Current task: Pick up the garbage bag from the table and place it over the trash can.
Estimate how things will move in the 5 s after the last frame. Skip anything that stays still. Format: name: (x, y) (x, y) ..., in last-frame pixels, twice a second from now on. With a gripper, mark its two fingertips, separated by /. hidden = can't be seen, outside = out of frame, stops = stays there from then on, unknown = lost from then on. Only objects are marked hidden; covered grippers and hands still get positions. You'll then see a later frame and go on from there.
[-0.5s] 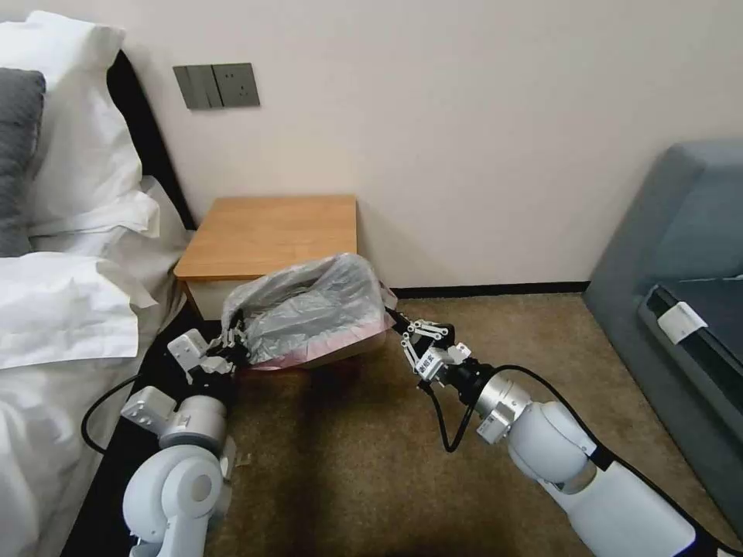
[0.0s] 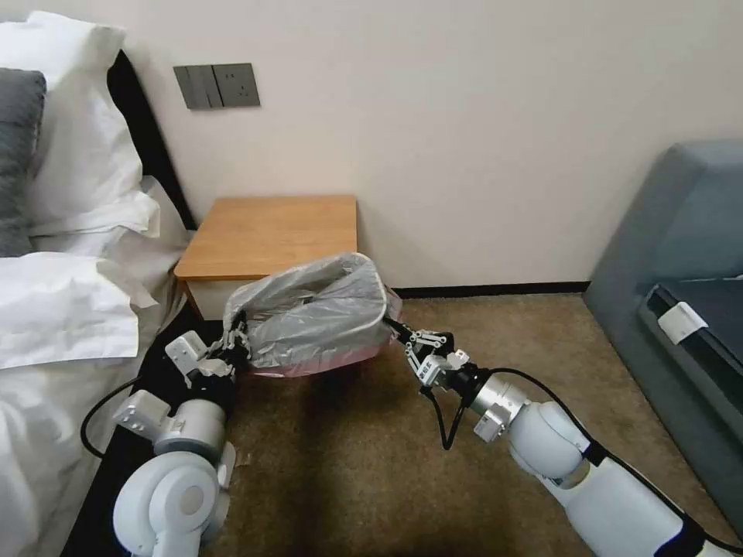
translucent gray garbage bag: (311, 316) (310, 319) (309, 322) (306, 324) (302, 340) (305, 367) (322, 372) (328, 375) stops
light green trash can: (306, 317) (306, 320) (306, 324) (305, 326) (302, 342) (305, 370) (322, 376) (328, 378) stops
robot's left gripper: (239, 315)/(242, 312) (243, 319)/(246, 317) (242, 320)/(245, 318) (235, 326)/(239, 324) (235, 331)/(239, 329) (238, 341)/(243, 340) (259, 348)/(263, 348) (265, 347)/(270, 347) (272, 350)/(277, 350) (276, 349)/(280, 349) (268, 349)/(272, 349)
robot's right gripper: (388, 321)/(388, 322) (396, 332)/(396, 332) (398, 339)/(398, 339) (412, 342)/(398, 367) (435, 270)/(389, 316) (375, 302)/(358, 325) (346, 349)/(345, 349) (334, 367)/(334, 368) (329, 371)/(329, 371) (322, 382)/(321, 382) (317, 380)/(317, 380)

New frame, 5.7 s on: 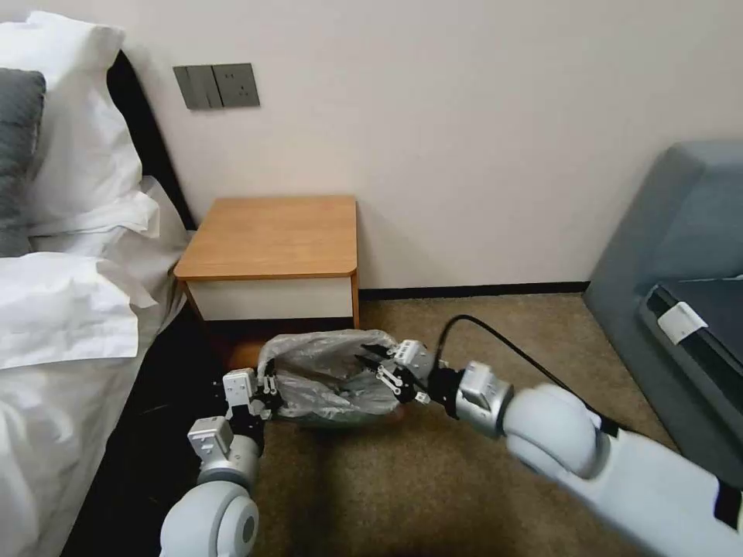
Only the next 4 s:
translucent gray garbage bag: (330, 376) (354, 413) (362, 423) (359, 429) (352, 426) stops
light green trash can: (331, 379) (353, 418) (361, 427) (358, 433) (352, 432) stops
robot's left gripper: (269, 360)/(273, 359) (289, 386)/(292, 385) (298, 398)/(301, 397) (295, 402)/(305, 400) (281, 401)/(316, 395) (271, 400)/(318, 391) (264, 393)/(312, 385) (238, 358)/(289, 356) (247, 359)/(294, 360)
robot's right gripper: (366, 345)/(360, 355) (423, 281)/(388, 303) (438, 273)/(391, 296) (433, 273)/(386, 297) (432, 281)/(384, 303) (434, 286)/(386, 307) (433, 293)/(386, 314) (460, 321)/(410, 333) (475, 345)/(425, 355)

